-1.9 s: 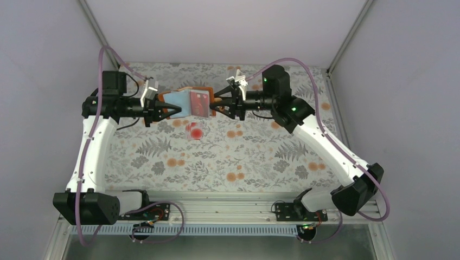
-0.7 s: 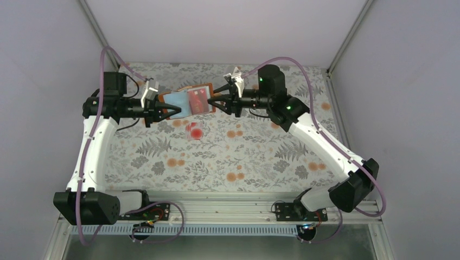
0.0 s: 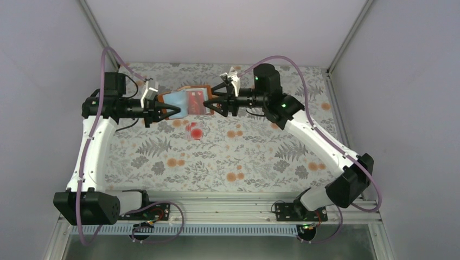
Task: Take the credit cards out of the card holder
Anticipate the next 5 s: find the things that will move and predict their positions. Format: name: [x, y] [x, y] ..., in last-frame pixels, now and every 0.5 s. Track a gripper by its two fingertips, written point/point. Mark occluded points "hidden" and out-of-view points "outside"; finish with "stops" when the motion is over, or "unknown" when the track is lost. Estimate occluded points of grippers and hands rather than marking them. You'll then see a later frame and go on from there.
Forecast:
brown card holder: [186, 102] [186, 103] [189, 89] [196, 91] [194, 98] [189, 102] [189, 104] stops
red card with black stripe: [195, 103] [199, 101] [197, 89] [198, 93] [191, 101] [185, 105] [184, 107] stops
robot's left gripper: [180, 108]/[180, 108] [181, 108]/[181, 108] [178, 96]/[183, 114] [166, 90]/[180, 103] [174, 94]/[184, 108] [181, 107]/[182, 109] [180, 105]/[181, 105] [181, 106]/[181, 106] [181, 111]/[181, 112] stops
robot's right gripper: [204, 103]/[208, 92] [193, 111]/[194, 102] [187, 95]/[187, 95] [216, 93]/[216, 93] [200, 96]/[201, 95] [197, 101]/[197, 101] [215, 89]/[221, 81] [190, 109]/[191, 103] [192, 109]/[193, 105] [190, 111]/[190, 111] [193, 110]/[193, 110]

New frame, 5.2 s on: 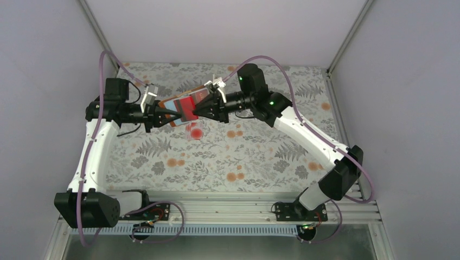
robot's right gripper: [194, 111]/[194, 109] [196, 110]/[197, 109] [195, 110]/[195, 109] [198, 108]/[198, 108] [202, 106]/[202, 106] [202, 106]/[202, 106] [196, 111]/[196, 111] [199, 109]/[199, 109] [199, 110]/[200, 107] [196, 112]/[197, 106] [196, 109]/[196, 106]

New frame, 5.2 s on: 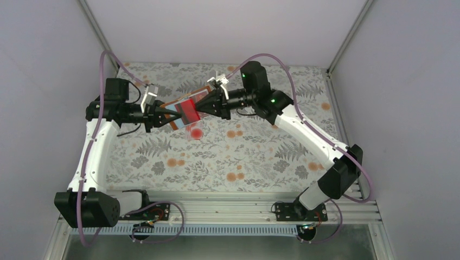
red card with black stripe: [188, 112] [187, 113] [189, 113] [192, 112] [199, 109] [214, 103] [234, 94] [246, 115] [260, 126] [262, 129] [262, 130]
robot's left gripper: [181, 113]/[181, 114] [181, 114]/[181, 115] [181, 112]/[181, 115] [182, 112]/[182, 113] [182, 112]/[182, 113] [182, 110]/[182, 111] [178, 104]/[179, 105] stops
robot's right gripper: [195, 108]/[195, 106] [190, 110]/[190, 110] [193, 109]/[193, 109] [195, 108]/[195, 107] [201, 106]/[201, 106] [217, 97]/[217, 97] [237, 90]/[237, 90] [247, 110]/[247, 110] [260, 122]/[260, 122] [246, 128]/[256, 125] [227, 87]/[242, 81]

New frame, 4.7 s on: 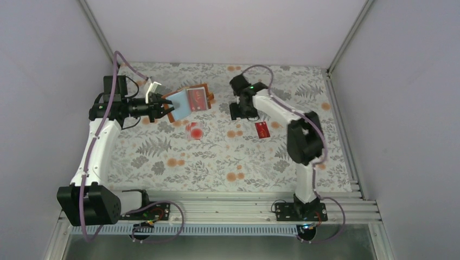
red card with gray stripe: [198, 99] [200, 107] [201, 109] [201, 110] [202, 110] [201, 109] [195, 108] [194, 98] [192, 100] stops
robot's left gripper: [178, 103]/[179, 104] [181, 109]/[181, 110] [181, 111]/[181, 111] [181, 111]/[181, 112] [181, 111]/[181, 112] [181, 111]/[181, 112] [181, 102]/[182, 118] [180, 102]/[182, 118] [180, 107]/[181, 107] [178, 104]/[178, 104] [178, 104]/[178, 104]
robot's right gripper: [234, 116]/[247, 115] [223, 94]/[235, 79] [211, 114]/[215, 98] [204, 110]/[207, 102] [209, 115]/[215, 97] [207, 108]/[208, 104] [201, 109]/[202, 108] [198, 101]/[199, 100] [202, 107]/[205, 99] [199, 121]/[199, 106] [191, 115]/[195, 103]

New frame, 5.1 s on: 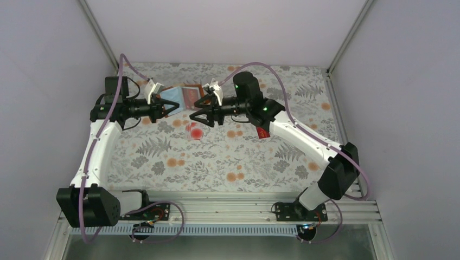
red card with gray stripe: [191, 98] [192, 98] [193, 98] [189, 100] [183, 102] [178, 104] [177, 104] [177, 104] [177, 106] [179, 108] [180, 111]
robot's left gripper: [178, 104]/[178, 104] [178, 104]/[179, 104] [179, 104]/[179, 105] [179, 105]/[179, 105] [180, 106]/[181, 106] [181, 106]/[181, 107] [181, 107]/[181, 107] [180, 106]/[180, 106] [180, 105]/[180, 106] [182, 110]/[182, 110] [185, 113]/[185, 114]
robot's right gripper: [190, 116]/[194, 105] [192, 115]/[199, 101] [196, 113]/[202, 99] [198, 111]/[204, 98] [192, 114]/[196, 100] [176, 124]/[178, 108] [194, 98]/[204, 90] [187, 118]/[189, 107] [174, 107]/[177, 102] [188, 105]/[191, 100] [188, 109]/[189, 104]

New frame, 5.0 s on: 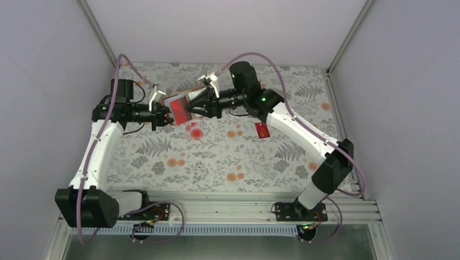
red card with gray stripe: [180, 111] [180, 112] [181, 113] [180, 113] [179, 112] [178, 112] [177, 114] [181, 114] [190, 114] [191, 115] [189, 118]
robot's left gripper: [185, 113]/[185, 114] [186, 114]/[186, 115] [186, 115]/[186, 116] [186, 114]/[186, 115] [186, 113]/[186, 113] [185, 112]/[185, 113] [185, 112]/[185, 112] [186, 113]/[186, 114] [186, 112]/[186, 124] [186, 113]/[184, 124] [185, 116]/[185, 117]
robot's right gripper: [188, 108]/[189, 104] [186, 110]/[187, 105] [187, 111]/[189, 105] [188, 118]/[188, 111] [188, 115]/[188, 110] [184, 112]/[185, 106] [182, 119]/[182, 112] [181, 110]/[181, 110] [191, 107]/[191, 106] [192, 109]/[192, 109] [194, 117]/[194, 113]

